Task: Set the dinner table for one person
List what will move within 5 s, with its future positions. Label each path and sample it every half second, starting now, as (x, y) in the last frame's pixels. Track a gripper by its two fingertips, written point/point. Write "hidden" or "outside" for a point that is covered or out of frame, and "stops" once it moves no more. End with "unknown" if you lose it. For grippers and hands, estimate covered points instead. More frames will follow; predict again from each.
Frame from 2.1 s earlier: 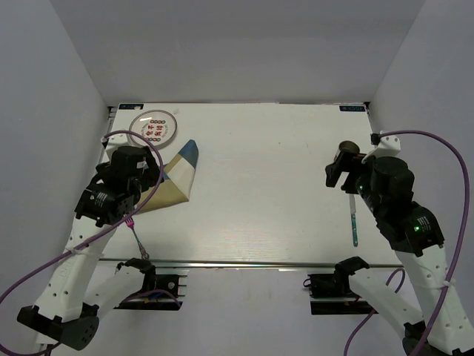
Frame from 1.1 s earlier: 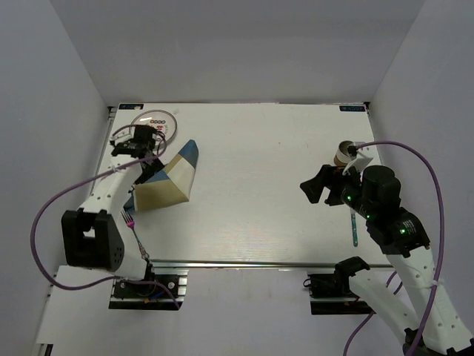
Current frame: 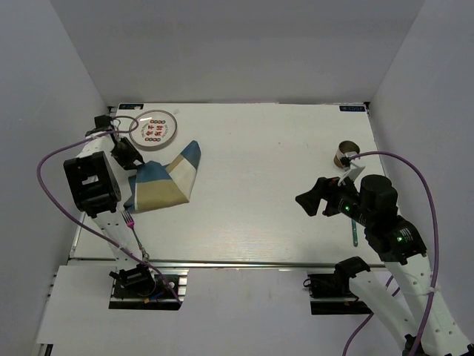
blue and tan checked placemat: (164, 182) (167, 178) (206, 145) (222, 169) (228, 179) (228, 179) (229, 178) (231, 176) (236, 160) (242, 163) (246, 173)
robot's left gripper: (138, 167)/(144, 162) (150, 149)/(150, 149) (188, 94)/(188, 94) (189, 188)/(200, 183) (172, 168)/(187, 158) (187, 161)/(201, 149) (194, 169)/(202, 163) (204, 160)/(204, 160) (217, 129)/(217, 129) (230, 164)/(232, 164) (226, 194)/(238, 201)
robot's right gripper: (296, 197)/(316, 192) (295, 196)/(315, 191) (293, 188)/(313, 189) (292, 183)/(313, 184) (280, 189)/(299, 190) (282, 194)/(299, 191) (282, 195)/(298, 190) (282, 194)/(298, 189) (285, 189)/(303, 190) (289, 186)/(308, 188) (285, 188)/(304, 190)

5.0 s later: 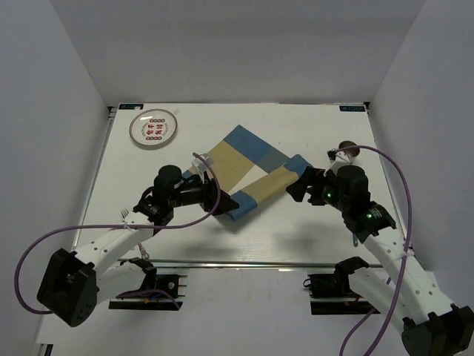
blue and tan checked placemat: (246, 172) (245, 178) (245, 178) (244, 179) (244, 179) (244, 179) (244, 179) (245, 172) (244, 151) (250, 134) (252, 114)
robot's left gripper: (230, 196)/(239, 204) (192, 178)/(213, 167) (175, 181)/(193, 168) (180, 185)/(181, 185) (182, 185)/(182, 185) (183, 185)/(183, 185) (184, 185)/(184, 185) (182, 165)/(182, 165) (162, 111)/(162, 111) (186, 87)/(186, 87) (190, 97)/(190, 97)
robot's right gripper: (287, 188)/(306, 189) (256, 187)/(276, 184) (233, 209)/(255, 202) (223, 211)/(244, 203) (226, 215)/(240, 209) (220, 214)/(231, 209) (226, 211)/(226, 211) (251, 175)/(251, 175) (326, 139)/(326, 139) (309, 84)/(309, 84) (316, 115)/(316, 115)

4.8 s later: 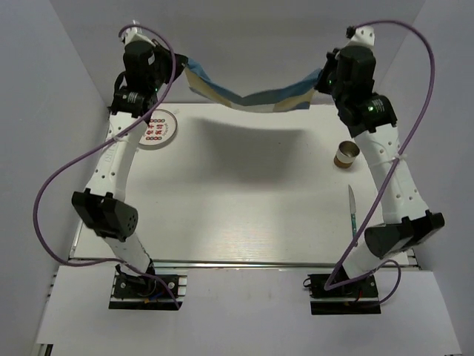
blue and tan checked placemat: (250, 96) (254, 145) (254, 146) (255, 149) (249, 159) stops
robot's left gripper: (186, 59)/(186, 59) (183, 181)/(199, 167) (208, 129)/(225, 117) (209, 171)/(226, 159) (197, 185)/(215, 173) (195, 184)/(213, 172) (188, 183)/(207, 171) (182, 170)/(201, 157) (143, 164)/(157, 146) (141, 158)/(149, 139) (144, 148)/(150, 132)
robot's right gripper: (320, 74)/(320, 74) (299, 174)/(320, 180) (280, 154)/(300, 158) (280, 167)/(301, 169) (276, 178)/(297, 181) (277, 177)/(297, 181) (278, 176)/(299, 180) (277, 154)/(299, 158) (270, 166)/(286, 163) (286, 228)/(285, 205) (284, 235)/(284, 216)

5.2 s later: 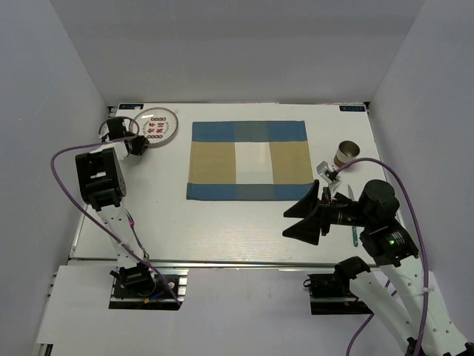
white plate with red characters: (155, 126) (158, 129) (159, 111) (195, 115) (251, 143) (255, 150) (253, 159) stops
robot's left gripper: (146, 146)/(148, 141) (147, 143)/(147, 143) (140, 124)/(140, 124) (180, 130)/(180, 130) (230, 151)/(230, 151) (233, 155)/(233, 155) (232, 164)/(232, 164) (226, 167)/(237, 156) (197, 149)/(215, 136) (166, 187)/(190, 181) (163, 195)/(187, 191)
robot's right gripper: (282, 231)/(283, 214) (284, 225)/(289, 209) (290, 227)/(297, 210) (294, 207)/(307, 198) (298, 202)/(312, 198) (300, 203)/(314, 200) (301, 204)/(315, 201) (300, 205)/(314, 201) (294, 191)/(315, 198) (319, 147)/(341, 153) (329, 140)/(349, 145)

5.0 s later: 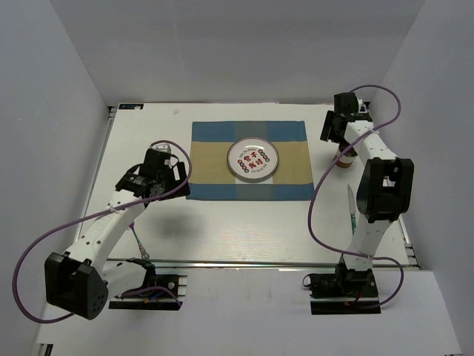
metal cup with brown base: (347, 154) (344, 155) (332, 129) (300, 126) (295, 127) stops
knife with teal handle: (353, 216) (353, 216) hidden hidden hidden (353, 216) (353, 216) (353, 216) (353, 216) (346, 210) (337, 203)
robot's left gripper: (163, 195)/(187, 190) (165, 194)/(189, 191) (167, 194)/(191, 191) (166, 194)/(190, 191) (166, 195)/(190, 192) (141, 198)/(165, 187) (133, 198)/(156, 185) (138, 197)/(163, 186) (142, 197)/(166, 187) stops
robot's right gripper: (329, 141)/(349, 145) (335, 150)/(339, 151) (325, 123)/(325, 123) (290, 121)/(290, 121) (277, 123)/(297, 122) (314, 126)/(339, 131) (339, 190)/(358, 207) (350, 207)/(368, 225) (339, 211)/(358, 224) (339, 208)/(349, 215) (338, 208)/(339, 209)

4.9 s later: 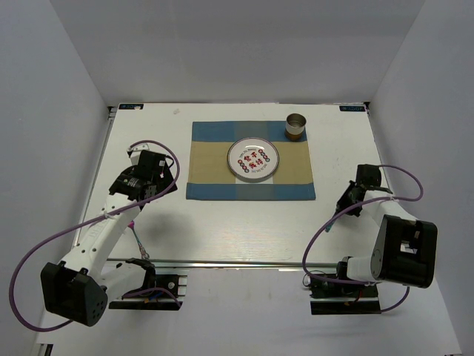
knife with teal handle: (341, 206) (318, 185) (302, 173) (302, 171) stops
robot's left gripper: (143, 196)/(168, 186) (142, 194)/(167, 185) (143, 193)/(167, 183) (143, 193)/(167, 184) (143, 192)/(167, 182) (143, 192)/(168, 182) (144, 192)/(168, 182) (133, 202)/(155, 188) (125, 230)/(140, 210) (125, 233)/(139, 213) (137, 229)/(141, 224)
robot's right gripper: (339, 209)/(340, 209) (322, 180)/(323, 180) (302, 174)/(303, 174) (302, 173)/(303, 173) (299, 173)/(300, 173) (298, 173)/(299, 173) (289, 164)/(309, 165) (283, 162)/(304, 163) (268, 191)/(282, 188) (263, 195)/(276, 190) (264, 194)/(278, 190)

